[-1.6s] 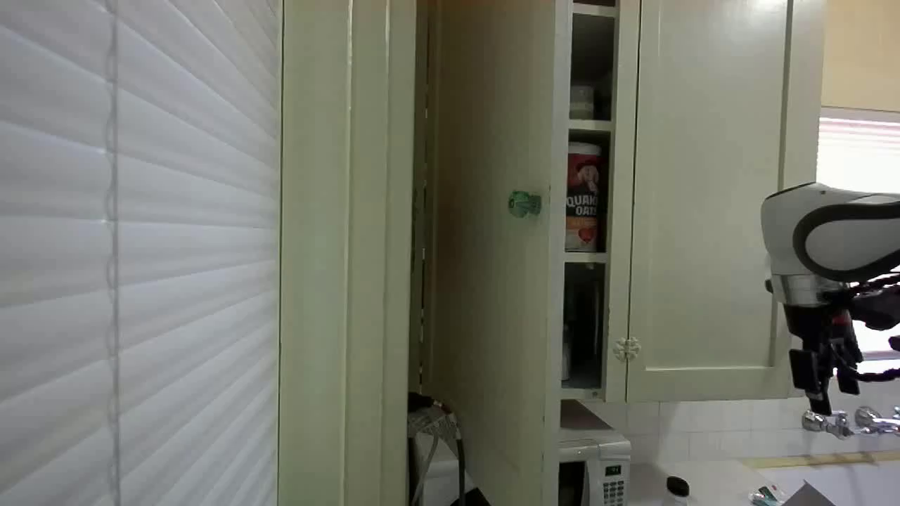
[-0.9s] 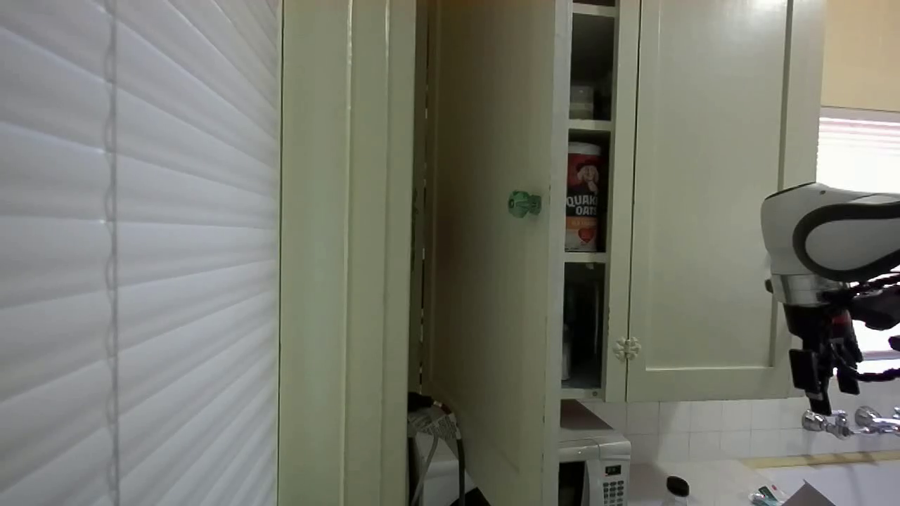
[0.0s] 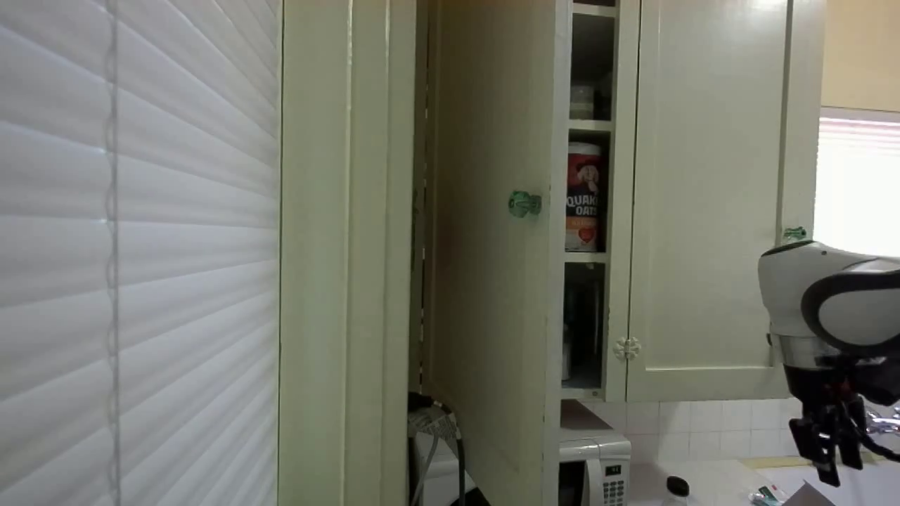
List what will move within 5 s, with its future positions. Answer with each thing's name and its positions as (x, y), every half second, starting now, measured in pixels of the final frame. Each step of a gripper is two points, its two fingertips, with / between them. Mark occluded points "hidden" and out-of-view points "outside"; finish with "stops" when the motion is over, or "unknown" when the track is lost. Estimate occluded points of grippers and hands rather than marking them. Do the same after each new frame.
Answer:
gripper: (853, 464)/(831, 481) (821, 475)/(816, 478) (823, 478)/(823, 478) (827, 503)/(827, 503) outside outside outside outside outside outside (780, 495)/(779, 495)

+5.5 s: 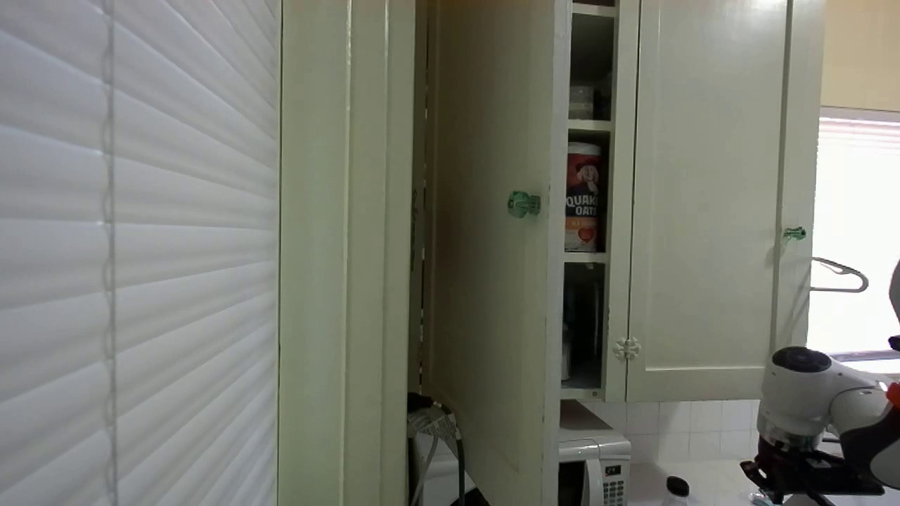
gripper: (774, 500)/(774, 500) (772, 498)/(772, 498) (751, 491)/(750, 491) outside outside outside (749, 496)/(748, 496) (776, 482)/(776, 482) (812, 457)/(812, 457) (858, 470)/(857, 470) (890, 501)/(889, 501)

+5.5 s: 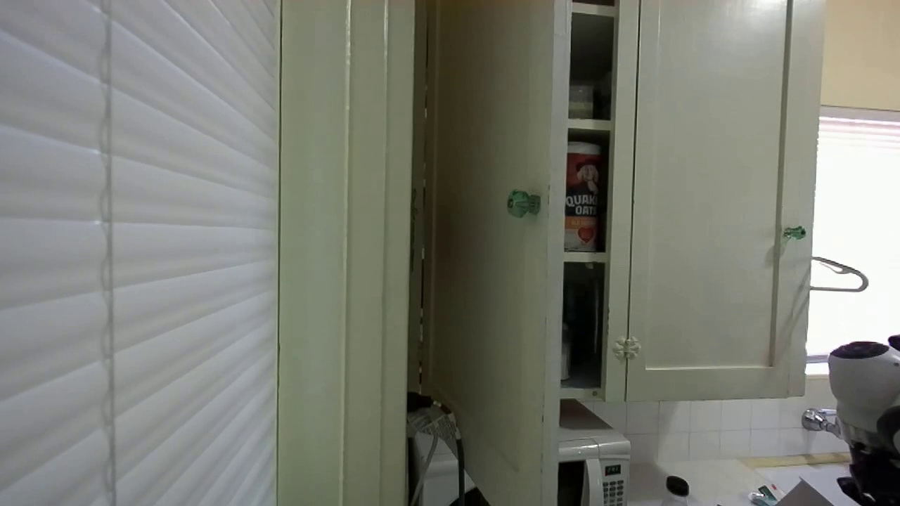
cardboard box with red-edged flap: (802, 496) (802, 496) (799, 496) (783, 495) (753, 494) (739, 495) (731, 496) (724, 499) (729, 499) (744, 498) (743, 494)
gripper: outside outside outside outside outside outside outside outside outside (724, 496)/(723, 496) (735, 484)/(735, 483)

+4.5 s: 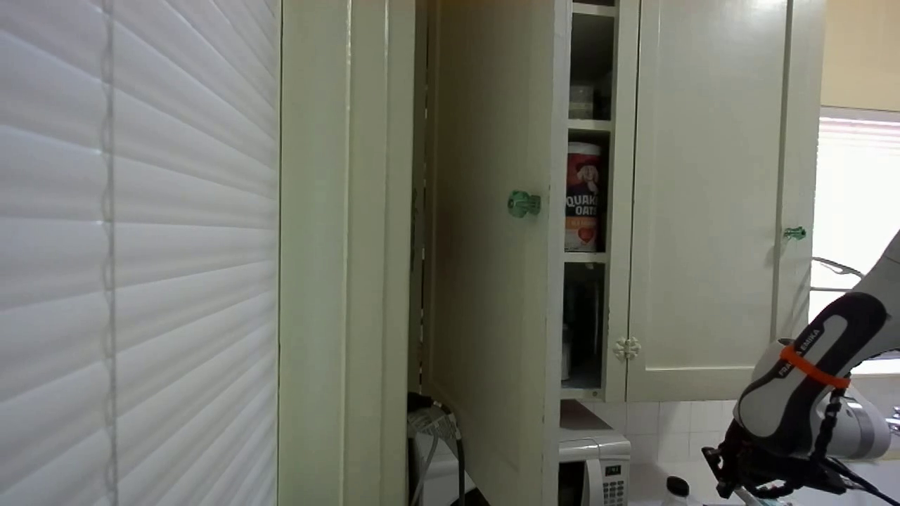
gripper: (722, 495)/(722, 495) (738, 483)/(737, 483) (747, 485)/(746, 484) (744, 490)/(744, 490) (737, 489)/(737, 489) (742, 499)/(742, 499) outside outside outside outside outside

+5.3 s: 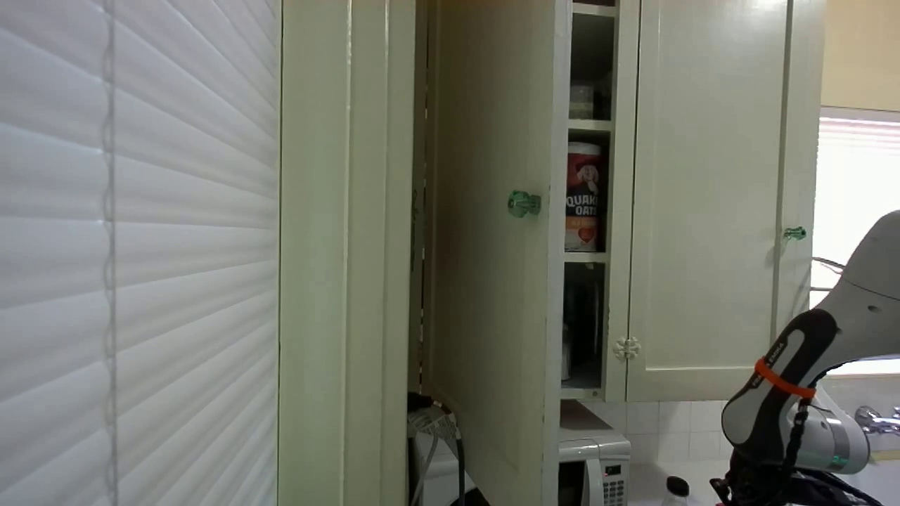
gripper: outside outside outside outside outside (736, 504)/(736, 504) (750, 491)/(750, 491) (760, 501)/(760, 501) outside outside outside

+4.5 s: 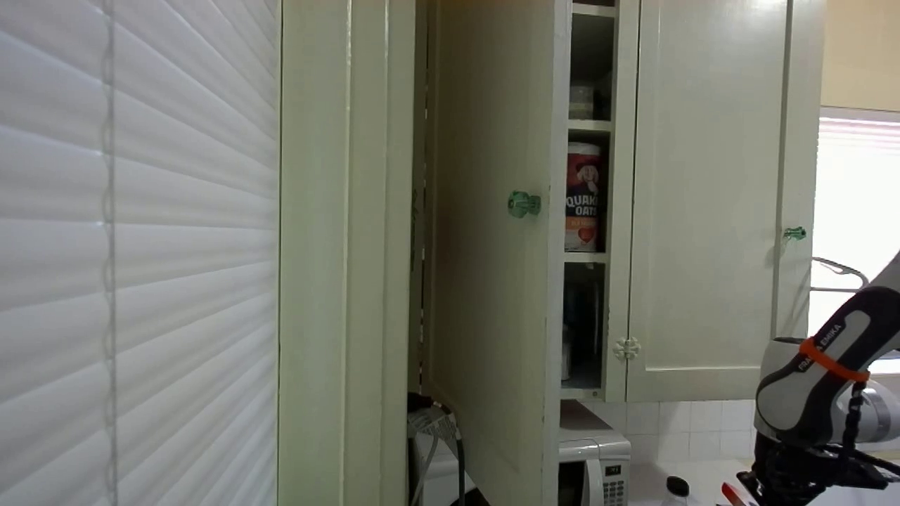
gripper: outside outside outside outside outside outside outside outside outside (737, 503)/(736, 503) (738, 502)/(738, 502)

